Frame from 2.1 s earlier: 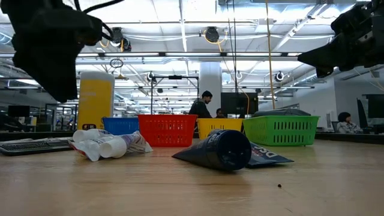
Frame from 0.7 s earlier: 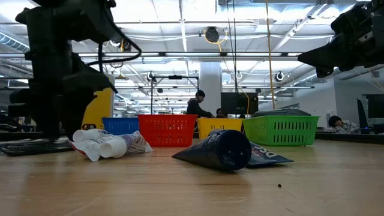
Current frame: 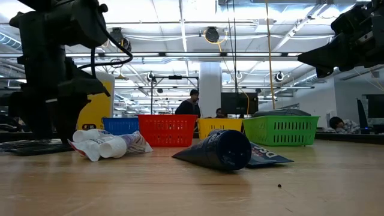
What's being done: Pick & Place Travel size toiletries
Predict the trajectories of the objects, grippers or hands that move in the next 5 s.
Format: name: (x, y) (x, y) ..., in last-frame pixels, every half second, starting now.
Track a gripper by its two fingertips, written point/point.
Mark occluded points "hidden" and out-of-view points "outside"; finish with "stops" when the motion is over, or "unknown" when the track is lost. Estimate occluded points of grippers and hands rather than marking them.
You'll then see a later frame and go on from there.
plastic-wrapped toiletry packet: (53, 143) (51, 142) (49, 141) (47, 136) (46, 131) (58, 116) (92, 90) (128, 76) (134, 96) (134, 111) (134, 112)
robot's left gripper: (41, 150)/(60, 151) (59, 149)/(76, 145) (55, 150)/(71, 146) (63, 148)/(67, 147) (68, 139)/(68, 139) (77, 119)/(77, 119) (116, 77)/(116, 77) (137, 68)/(137, 68) (142, 96)/(142, 96) (140, 108)/(140, 108) (140, 108)/(140, 108)

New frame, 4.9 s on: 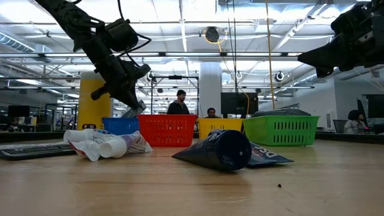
robot's left gripper: (140, 108)/(140, 108) (139, 109)/(144, 106) (141, 99)/(150, 92) (131, 66)/(135, 56) (53, 110)/(60, 105) (29, 133)/(43, 135) (25, 145)/(44, 146) (20, 159)/(35, 160) (20, 160)/(26, 161) (15, 146)/(19, 147) (18, 141)/(18, 141)

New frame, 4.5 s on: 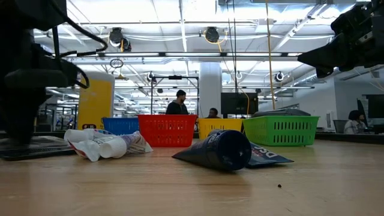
thin clear toiletry packet: (32, 143) (35, 144) (39, 146) (40, 146) (40, 146) (40, 146) (39, 146) (39, 141) (43, 129) (90, 106) (136, 82)
robot's left gripper: (15, 146)/(19, 147) (18, 141)/(18, 141) (67, 114)/(68, 114) (40, 140)/(47, 148) (19, 150)/(33, 161) (7, 156)/(22, 164) (23, 162)/(28, 163) (33, 153)/(34, 154) (53, 124)/(54, 124) (110, 79)/(110, 79) (146, 77)/(146, 77)

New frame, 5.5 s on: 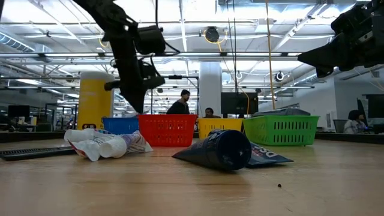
white toothpaste tube: (94, 137) (94, 137) (94, 137) (94, 137) (94, 137) (94, 137) (94, 137) (94, 137) (96, 138) (98, 138) (102, 116)
black comb: (46, 152) (46, 152) (46, 152) (46, 152) (46, 152) (46, 152) (46, 152) (46, 152) (50, 151) (53, 151) (54, 151)
robot's left gripper: (143, 114)/(143, 114) (142, 121)/(144, 121) (141, 94)/(151, 89) (130, 20)/(131, 7) (91, 7)/outside (70, 25)/outside (95, 76)/(85, 55) (99, 119)/(103, 112) (97, 150)/(103, 148) (92, 152)/(97, 151) (97, 130)/(97, 130)

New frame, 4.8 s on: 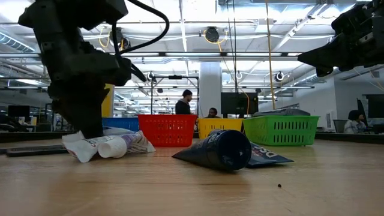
white toothpaste tube: (97, 136) (110, 86) (151, 50) (161, 57) (166, 83) (171, 109) hidden hidden hidden hidden hidden
white and purple toothpaste tube: (126, 145) (126, 145) (126, 145) (126, 145) (126, 145) (126, 145) (126, 145) (126, 145) (126, 145) (137, 145) (143, 145)
robot's left gripper: (93, 147)/(94, 147) (117, 91)/(118, 90) (156, 55)/(157, 54) (166, 60)/(167, 60) (176, 94)/(176, 94) (174, 114)/(176, 112) (176, 94)/(184, 84) (142, 41)/(146, 27) (109, 138)/(116, 137) (100, 154)/(108, 157) (110, 153)/(116, 154)

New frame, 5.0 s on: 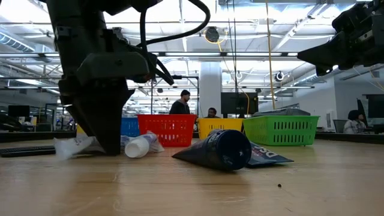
white tube with red marking: (93, 145) (97, 141) (109, 93) (119, 41) (121, 19) (127, 25) (144, 54) (161, 75) (168, 95) (173, 94) (172, 97)
robot's left gripper: (110, 153)/(116, 154) (117, 149)/(117, 149) (127, 104)/(127, 103) (134, 47)/(134, 46) (134, 14)/(134, 13) (143, 21)/(143, 20) (156, 57)/(156, 55) (170, 79)/(170, 79) (178, 95)/(179, 95) (179, 94)/(182, 92) (177, 97)/(180, 95)

